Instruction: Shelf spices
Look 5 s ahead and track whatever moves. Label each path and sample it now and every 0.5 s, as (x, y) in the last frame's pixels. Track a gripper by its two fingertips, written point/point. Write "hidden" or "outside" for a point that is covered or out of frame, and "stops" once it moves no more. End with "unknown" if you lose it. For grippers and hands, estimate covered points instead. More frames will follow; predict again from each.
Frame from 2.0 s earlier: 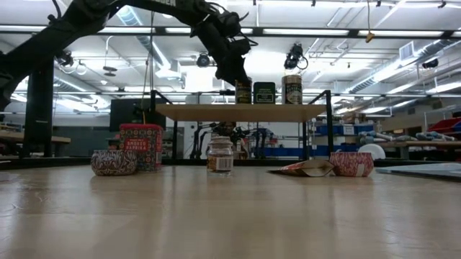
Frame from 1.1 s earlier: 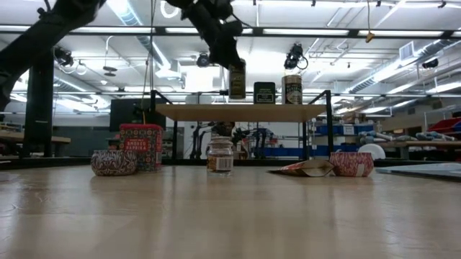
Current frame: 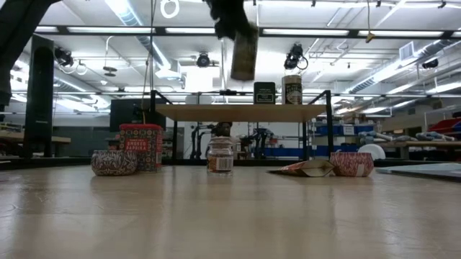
yellow-lidded onion seasoning canister: (245, 53) (263, 98) (262, 126) (259, 140) (263, 140) (267, 140) (267, 140) (268, 140) stops
red and tan spice pouch: (303, 168) (303, 168) (303, 168) (303, 168) (304, 168) (306, 168) (307, 168) (309, 168) (311, 168) stops
robot's left gripper: (248, 47)/(250, 38) (265, 90)/(269, 82) (264, 118)/(268, 112) (262, 131)/(265, 126) (266, 130)/(270, 124) (268, 127)/(275, 121) (265, 86)/(273, 79) (267, 79)/(267, 79) (269, 94)/(269, 94) (273, 102)/(273, 102) (267, 108)/(267, 108)

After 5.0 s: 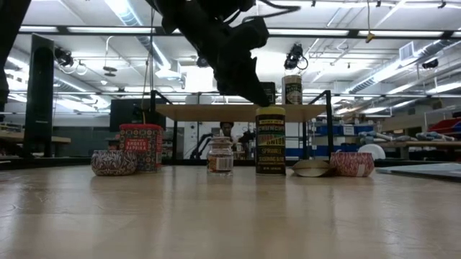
robot's left gripper: (267, 108)/(267, 108) (272, 98)/(272, 98) (276, 83)/(276, 83) outside (180, 9)/(183, 8) (183, 40)/(191, 42) (183, 34)/(191, 36) (184, 34)/(192, 36) (186, 34)/(194, 34) stops
robot's right gripper: outside outside outside outside outside (275, 18)/(282, 17) (280, 11)/(286, 8) (273, 43)/(273, 42) (272, 50)/(270, 53) (268, 75)/(266, 78) (268, 77)/(266, 80)

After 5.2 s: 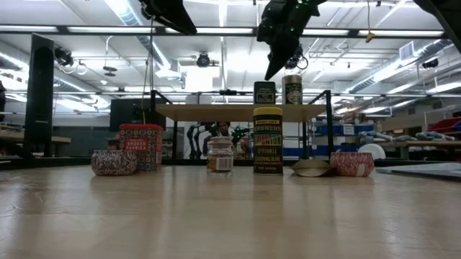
green black pepper tin: (264, 95) (264, 95) (264, 95) (263, 88) (258, 70) (254, 52) (255, 23) (243, 18) (209, 62) (188, 92) (171, 118)
robot's left gripper: (189, 34)/(196, 33) (190, 33)/(196, 33) (190, 33)/(197, 32) (192, 32)/(198, 30) (192, 32)/(198, 30) (192, 31)/(199, 29) (195, 28)/(202, 26) (196, 26)/(203, 24) (195, 27)/(202, 25) (187, 11)/(192, 6) (183, 7)/(189, 1)
robot's right gripper: (267, 76)/(265, 79) (266, 75)/(265, 79) (264, 84)/(263, 87) (268, 91)/(266, 94) (264, 94)/(263, 95) (258, 68)/(255, 71) outside/(262, 5) outside (227, 57)/(221, 67) (183, 96)/(182, 101) (173, 116)/(175, 120)

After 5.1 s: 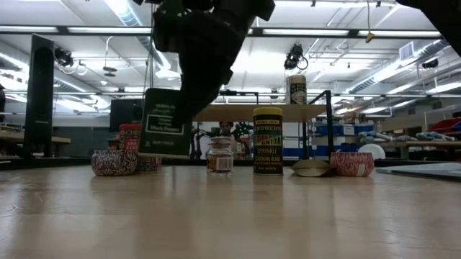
green black pepper tin: (167, 123) (172, 143) stops
robot's right gripper: (178, 121)/(179, 125) (184, 143)/(184, 146) (176, 99)/(176, 104) (211, 14)/(208, 15) outside outside (295, 9)/(299, 11) (284, 45)/(288, 50) (298, 66)/(302, 71) (294, 72)/(298, 77) (291, 72)/(295, 76)

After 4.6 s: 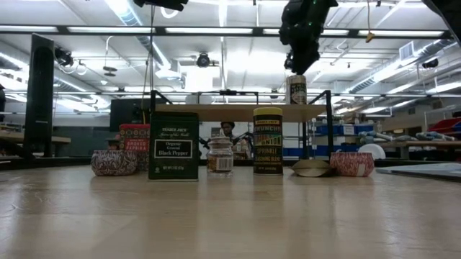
robot's left gripper: (184, 9)/(188, 3) (184, 9)/(188, 3) (183, 9)/(188, 3) (183, 9)/(188, 3) (184, 9)/(188, 3) (184, 9)/(188, 3) (189, 8)/(193, 1) (202, 12)/(207, 7) (203, 9)/(209, 3) (203, 9)/(209, 3) (205, 3)/outside
robot's right gripper: (293, 72)/(297, 77) (289, 72)/(294, 76) (293, 73)/(299, 78) (291, 71)/(298, 77) (287, 76)/(294, 81) (286, 76)/(293, 80) (287, 38)/(294, 40) outside (333, 32)/(333, 32) (321, 62)/(325, 63) (319, 60)/(332, 58)

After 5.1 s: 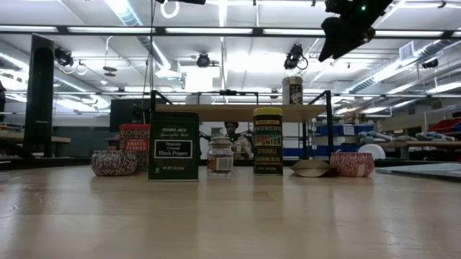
robot's right gripper: (320, 61)/(333, 58) (314, 52)/(326, 50) (310, 50)/(321, 49) (299, 64)/(311, 61) (292, 65)/(306, 66) (290, 60)/(304, 65) (286, 69)/(300, 75) (282, 76)/(296, 81) (281, 80)/(295, 85) stops

